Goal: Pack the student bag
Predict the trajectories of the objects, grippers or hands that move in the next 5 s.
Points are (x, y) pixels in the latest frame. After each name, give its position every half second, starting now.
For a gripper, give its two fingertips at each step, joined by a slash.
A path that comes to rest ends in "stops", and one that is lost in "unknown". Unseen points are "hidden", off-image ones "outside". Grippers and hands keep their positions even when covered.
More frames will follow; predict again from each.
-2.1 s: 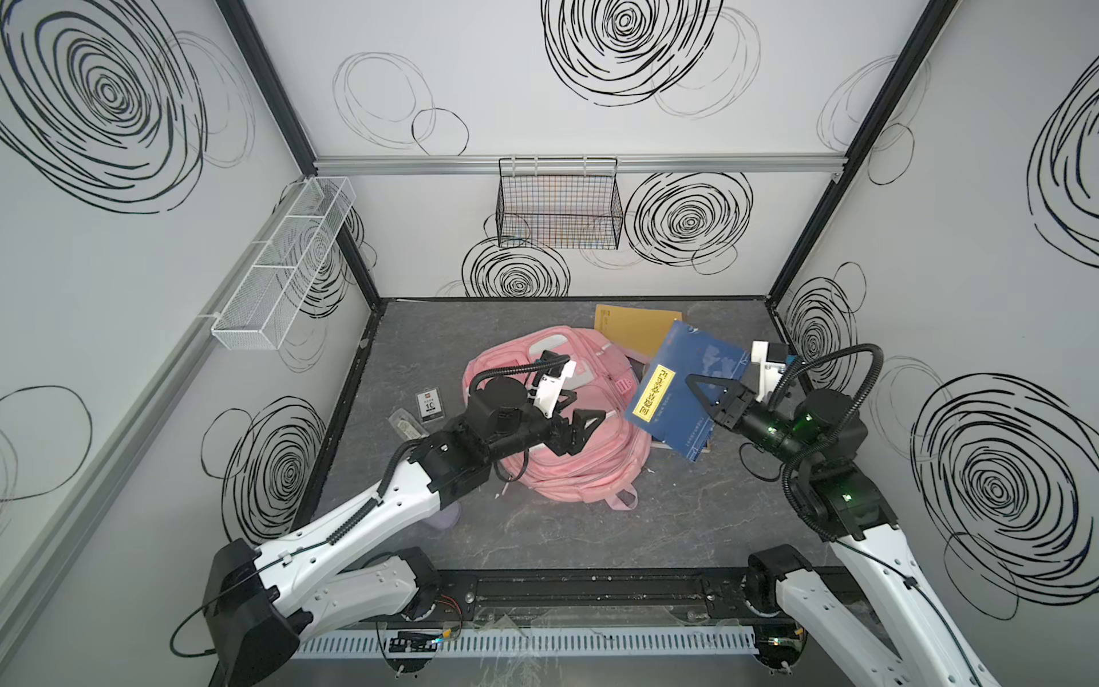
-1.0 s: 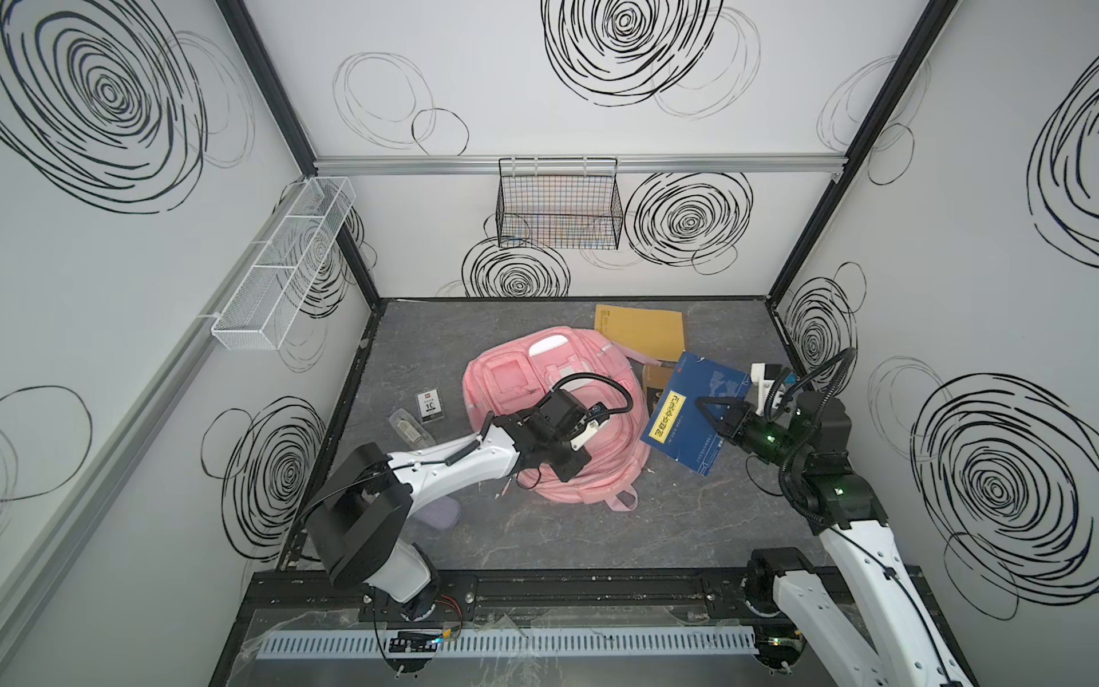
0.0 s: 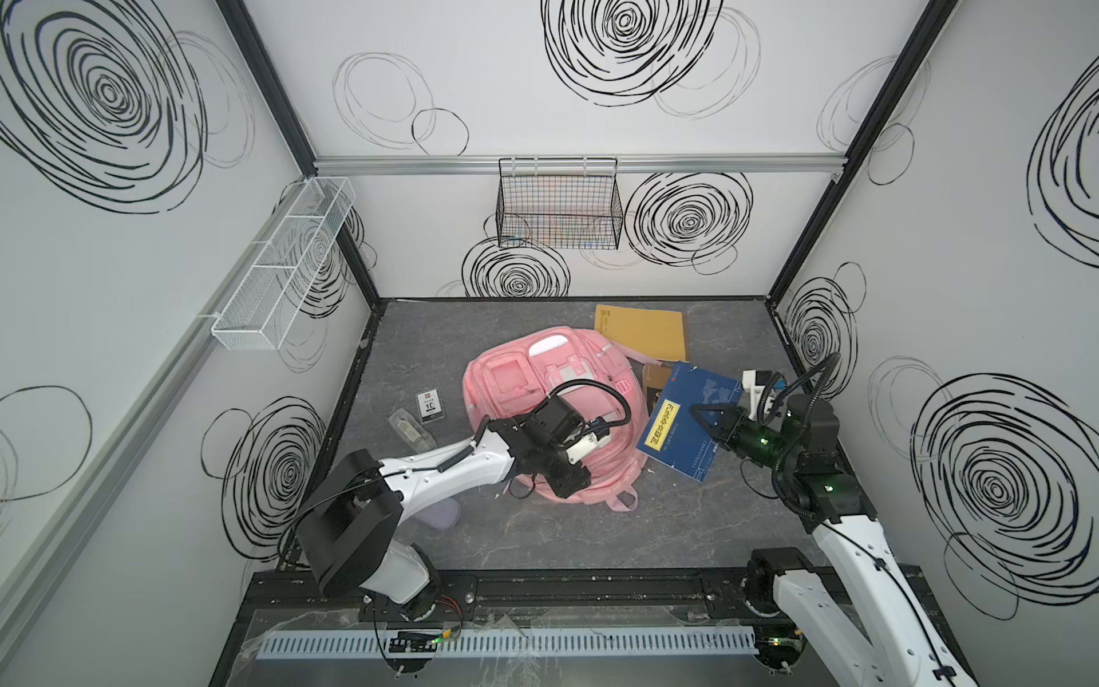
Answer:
blue book with yellow label: (690, 421) (689, 421) (686, 425) (680, 435) stops
robot's right gripper: (691, 408)/(692, 409) (689, 408)/(691, 410) (688, 409)/(690, 411) (678, 424)/(679, 425) stops

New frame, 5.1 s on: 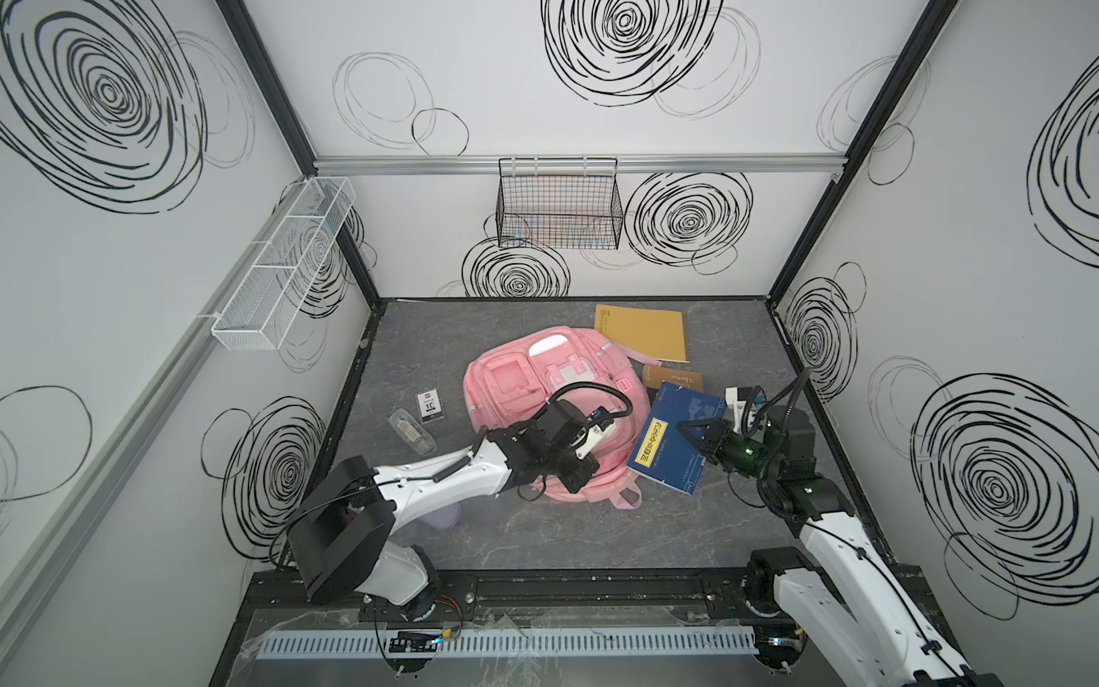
blue book with yellow label: (678, 438) (646, 441) (653, 447) (630, 431) (576, 421) (581, 419) (584, 419) hidden hidden hidden hidden
robot's left gripper: (596, 464)/(597, 464) (588, 425)/(588, 426) (582, 399)/(582, 399) (597, 408)/(598, 408) (589, 404)/(590, 405) (583, 408)/(583, 409) (575, 415)/(576, 415) (577, 416)/(578, 416) (584, 421)/(584, 421) (570, 406)/(587, 416) (639, 375)/(662, 386)
robot's right gripper: (678, 425)/(679, 427) (646, 431)/(647, 433) (655, 437)/(655, 439) (629, 420)/(629, 422) (576, 405)/(578, 412) (623, 406)/(630, 422) (671, 413)/(675, 418) (622, 433)/(625, 436) (592, 420)/(595, 423) (689, 406)/(698, 416) (708, 400)/(718, 412)

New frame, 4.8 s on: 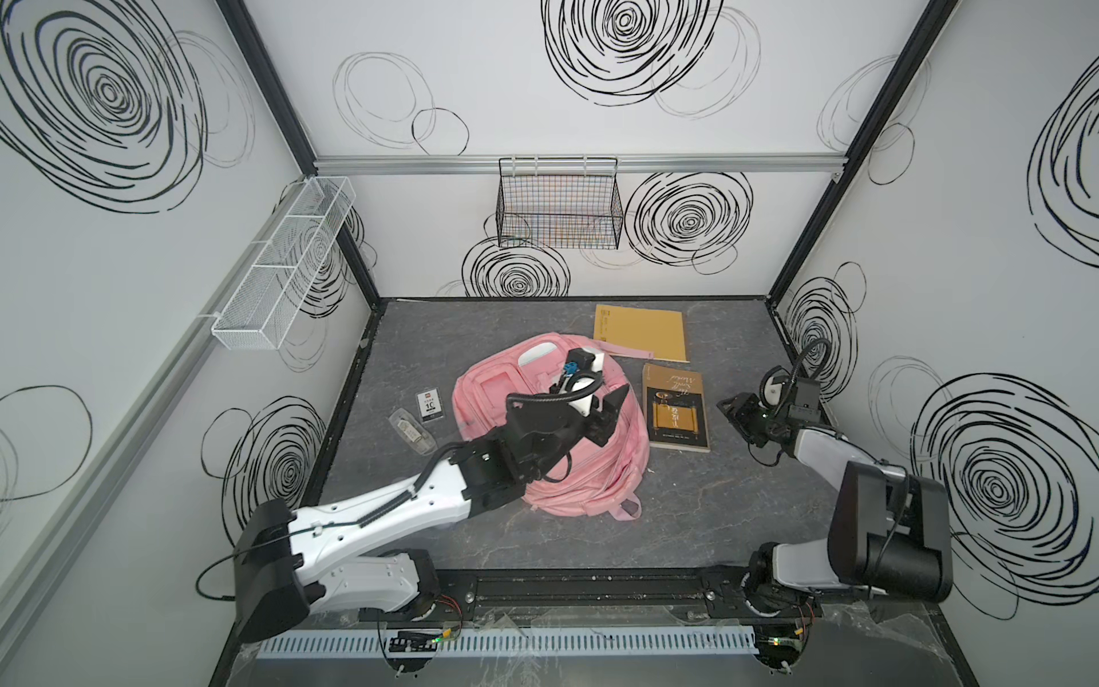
brown and black book: (675, 407) (675, 407) (675, 409) (668, 410) (663, 400) (668, 400) (701, 381) (717, 368) (703, 384) (701, 389) (698, 376)
robot's left gripper: (606, 374)/(630, 387) (654, 386)/(676, 393) (643, 397)/(663, 403) (640, 400)/(658, 403) (639, 398)/(656, 398) (644, 400)/(660, 399) (661, 373)/(683, 377) (598, 421)/(623, 437) (592, 463)/(611, 476) (610, 467)/(611, 468) (608, 399)/(608, 399)
robot's right gripper: (716, 402)/(727, 415) (699, 405)/(710, 417) (693, 409)/(703, 420) (686, 412)/(693, 425) (686, 400)/(690, 412) (673, 401)/(675, 409) (706, 387)/(708, 390) (726, 373)/(728, 376) (705, 393)/(708, 395) (704, 396)/(707, 398) (705, 383)/(706, 386)

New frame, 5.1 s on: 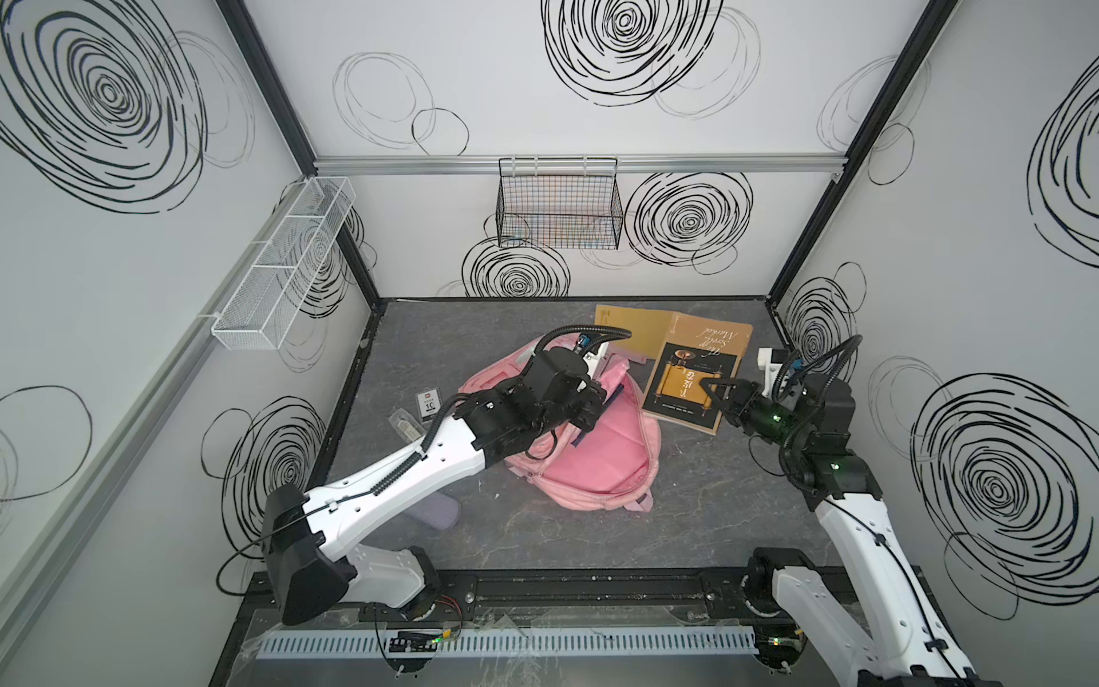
pink backpack: (565, 424) (563, 426) (563, 424) (576, 427) (579, 424) (587, 431) (587, 435) (583, 440) (577, 447) stops
brown and black book: (697, 373) (639, 410) (623, 426) (608, 412) (595, 403) hidden hidden hidden hidden hidden hidden
robot's left gripper: (599, 385)/(600, 386) (589, 371)/(589, 371) (595, 369)/(596, 369) (608, 373)/(609, 373) (609, 371)/(609, 372) (613, 367)/(613, 367) (611, 373)/(611, 373) (607, 373)/(608, 373) (579, 332)/(608, 340) (586, 318)/(611, 321) (596, 329)/(618, 331)
robot's right gripper: (700, 382)/(701, 384) (645, 416)/(646, 419) (628, 433)/(629, 436) (596, 404)/(597, 407) (584, 395)/(585, 397) (574, 404)/(576, 406) (567, 414)/(576, 427) (636, 404)/(650, 417) (711, 344)/(726, 359) (688, 323)/(703, 336) (676, 331)/(691, 343)

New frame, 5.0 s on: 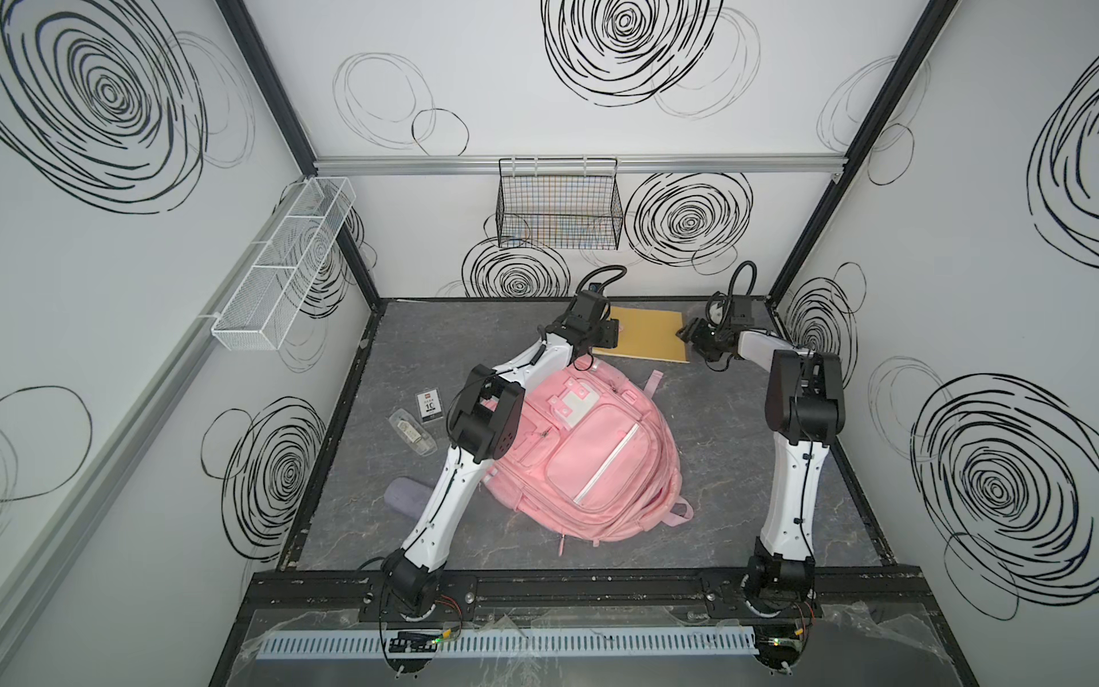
yellow notebook: (639, 333) (637, 333) (632, 333) (628, 333) (633, 335) (639, 336) (667, 334) (703, 331) (736, 330) (741, 339) (747, 318)
robot's left gripper: (596, 328)/(619, 330) (582, 331)/(603, 330) (589, 335)/(607, 332) (587, 333)/(604, 329) (590, 333)/(607, 330) (596, 337)/(613, 334) (611, 304)/(634, 303) (629, 361)/(657, 373) (637, 456)/(665, 479) (652, 482)/(658, 486) (644, 407)/(645, 408)
robot's right gripper: (677, 331)/(691, 343) (672, 332)/(686, 344) (667, 334)/(677, 346) (664, 328)/(665, 339) (659, 330)/(661, 342) (666, 341)/(666, 342) (708, 316)/(708, 317) (741, 320)/(741, 320) (751, 344)/(751, 345) (750, 354)/(751, 355) (751, 336)/(752, 336)

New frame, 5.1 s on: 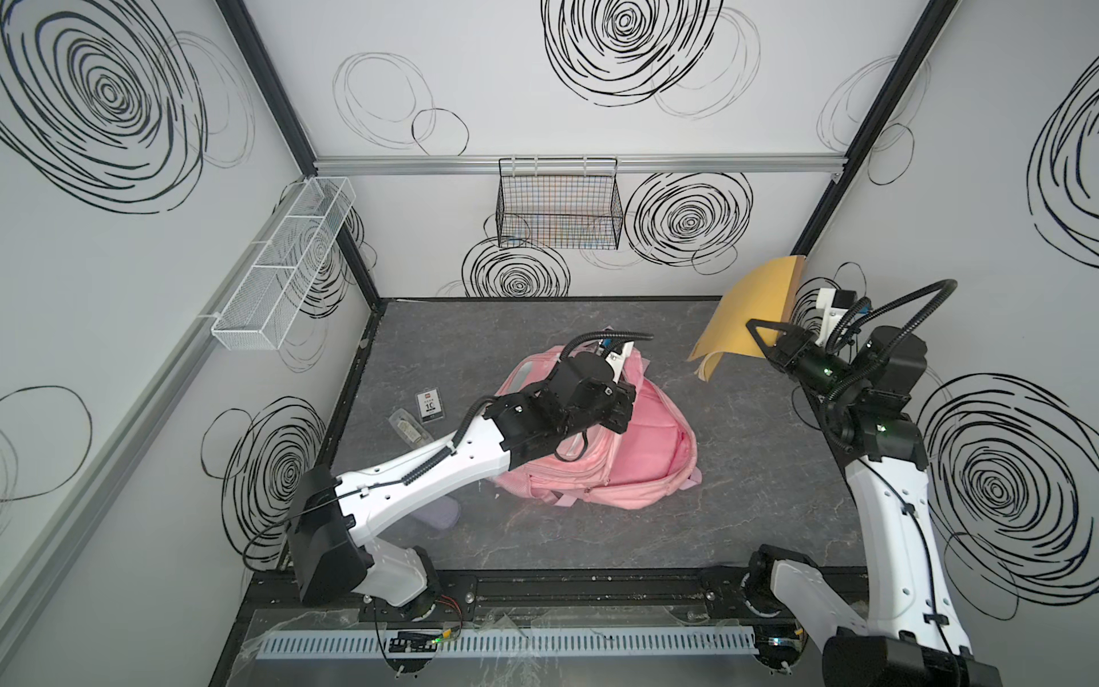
yellow notebook: (749, 314) (663, 417) (665, 433) (656, 424) (641, 398) (626, 373) (603, 397) (601, 422) (606, 426) (614, 429) (618, 429)
robot's right gripper: (748, 322)/(748, 322) (674, 430)/(675, 430) (688, 445)/(688, 446) (672, 422)/(673, 422) (649, 372)/(649, 372) (631, 380)/(631, 380) (602, 400)/(602, 401) (575, 413)/(578, 424) (586, 407)/(597, 422) (558, 406)/(563, 409) (599, 388)/(609, 394)

